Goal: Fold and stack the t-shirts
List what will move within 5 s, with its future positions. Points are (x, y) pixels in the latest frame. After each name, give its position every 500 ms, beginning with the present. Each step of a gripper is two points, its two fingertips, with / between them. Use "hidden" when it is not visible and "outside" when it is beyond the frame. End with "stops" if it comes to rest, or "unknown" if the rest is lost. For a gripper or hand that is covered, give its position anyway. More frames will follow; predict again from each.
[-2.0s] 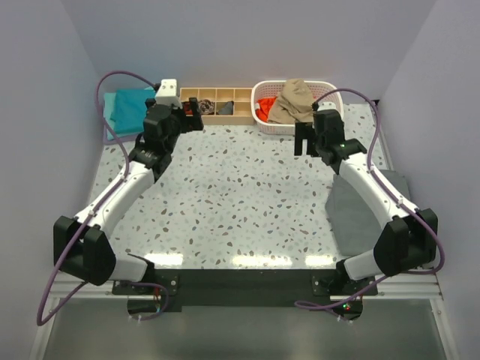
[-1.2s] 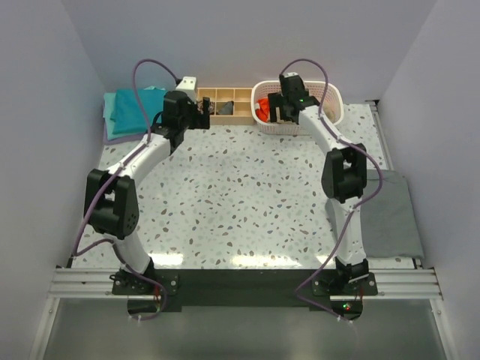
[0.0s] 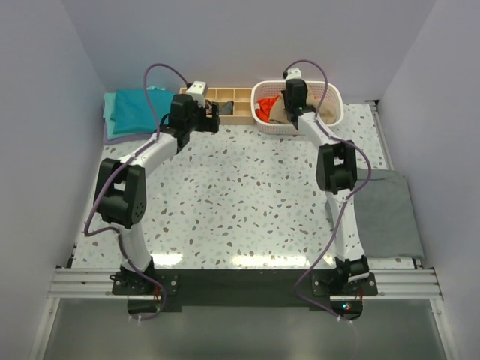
tan t-shirt: (300, 110) (298, 99) (269, 117) (254, 162) (282, 198) (282, 198) (282, 198) (282, 198) (282, 197) (286, 189) (290, 186)
robot's left gripper: (196, 117)/(219, 120) (198, 117)/(220, 121) (192, 118)/(216, 120) (165, 121)/(191, 117) (174, 153)/(198, 150) (207, 170)/(229, 174) (209, 171)/(231, 175) (207, 171)/(230, 175) (207, 172)/(230, 176) (208, 168)/(231, 172) (227, 156)/(249, 161)
robot's right gripper: (296, 102)/(296, 102) (306, 71)/(307, 71) (281, 66)/(281, 66) (285, 96)/(285, 95) (291, 156)/(317, 152) (280, 217)/(302, 210) (271, 243)/(291, 232) (274, 239)/(292, 231) (281, 238)/(283, 237) (312, 198)/(312, 198) (327, 188)/(327, 188)

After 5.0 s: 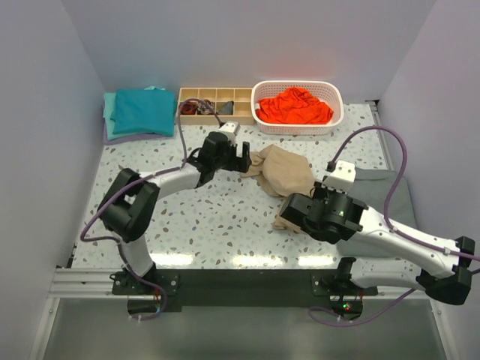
tan t-shirt: (290, 186) (291, 186) (292, 186) (291, 186) (288, 184) (277, 186) (259, 193) (242, 204) (227, 238) (238, 237) (249, 213)
robot's left gripper: (229, 157)/(250, 162) (243, 166)/(252, 168) (238, 166)/(256, 171) (240, 170)/(248, 171) (240, 160)/(240, 160) (177, 161)/(177, 161) (134, 156)/(135, 156) (74, 178)/(74, 178) (62, 209)/(62, 209) (154, 180)/(154, 180) (167, 160)/(167, 160)
robot's right gripper: (327, 188)/(327, 188) (336, 189)/(336, 189) (334, 189)/(334, 189) (330, 190)/(330, 190) (325, 189)/(325, 189) (319, 188)/(319, 188) (319, 171)/(319, 171) (349, 172)/(349, 172) (380, 173)/(380, 173) (305, 168)/(305, 168) (323, 150)/(323, 150)

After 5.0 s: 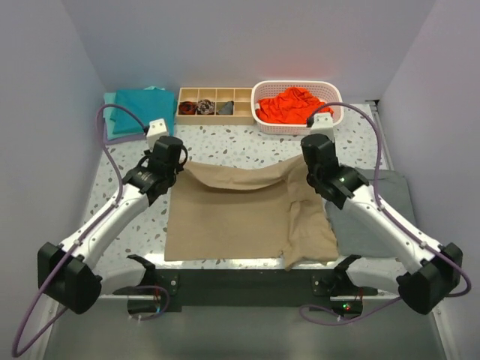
tan t-shirt: (249, 214) (248, 208) (246, 200) (246, 200) (245, 200) (242, 199) (239, 199) (239, 200) (234, 200) (224, 200) (214, 200)
robot's left gripper: (168, 161)/(168, 161) (165, 151)/(165, 151) (165, 153)/(165, 153) (151, 146)/(175, 140) (196, 180)/(217, 177) (185, 179)/(207, 175) (149, 187)/(172, 182) (178, 179)/(200, 174) (185, 198)/(207, 193) (160, 198)/(184, 193) (171, 176)/(196, 175)
robot's right gripper: (323, 150)/(323, 150) (322, 143)/(322, 143) (315, 136)/(316, 136) (308, 125)/(329, 125) (297, 159)/(316, 161) (297, 173)/(317, 175) (283, 202)/(303, 199) (282, 210)/(303, 207) (284, 204)/(304, 200) (288, 209)/(309, 206) (287, 222)/(306, 218)

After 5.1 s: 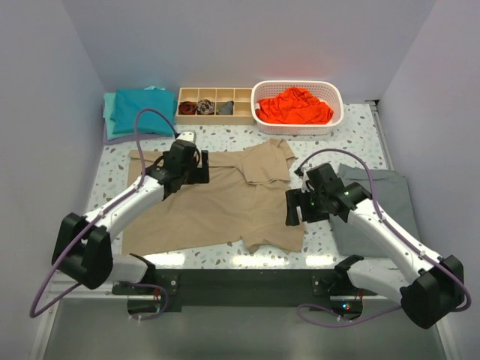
robot's left gripper: (181, 175)/(205, 174) (214, 230)/(234, 234) (232, 248)/(249, 255) (243, 242)/(254, 246) (251, 244)/(252, 244) (252, 254)/(252, 255) (218, 235)/(237, 245) (191, 181)/(216, 183) (181, 181)/(205, 181) (177, 187)/(199, 185) (173, 180)/(195, 177)
robot's right gripper: (287, 223)/(305, 219) (295, 203)/(319, 203) (295, 197)/(318, 197) (295, 196)/(319, 196) (294, 197)/(319, 197) (294, 203)/(318, 202) (292, 203)/(316, 202) (286, 180)/(304, 182) (292, 168)/(302, 171) (295, 167)/(295, 167) (312, 157)/(312, 157)

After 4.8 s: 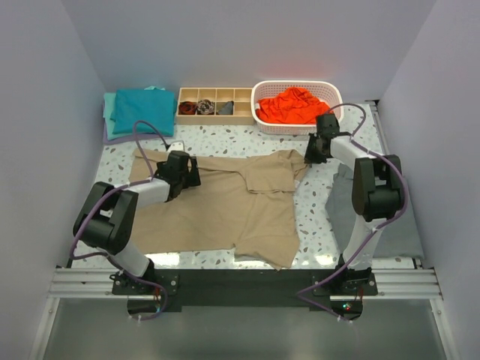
robot's right gripper: (307, 162)/(307, 162) (316, 148)/(326, 149) (293, 153)/(302, 156) (287, 173)/(294, 176) (289, 177)/(290, 177) (289, 164)/(291, 164) (289, 166)/(294, 167) (288, 170)/(293, 171) (287, 173)/(291, 174) (287, 174)/(289, 175) (288, 169)/(288, 169)

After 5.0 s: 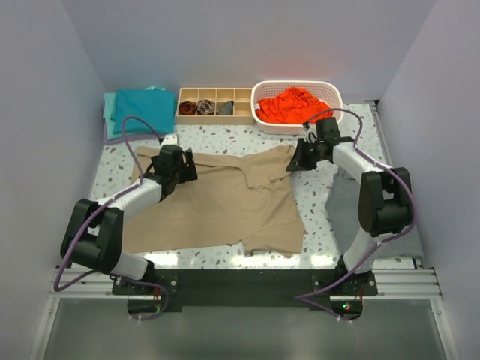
robot's left gripper: (170, 175)/(192, 171) (169, 172)/(191, 168) (168, 173)/(191, 169) (168, 175)/(191, 171) (164, 172)/(187, 167) (157, 180)/(179, 174) (201, 174)/(220, 174) (236, 172)/(252, 172) (249, 174)/(265, 174) (232, 158)/(250, 157) (233, 157)/(251, 157)
robot's right gripper: (288, 169)/(288, 169) (289, 165)/(289, 165) (290, 167)/(290, 167) (288, 168)/(288, 168) (291, 151)/(291, 151) (292, 160)/(292, 160) (285, 161)/(285, 161) (270, 164)/(270, 164) (270, 158)/(274, 158) (282, 179)/(286, 179) (283, 204)/(285, 204)

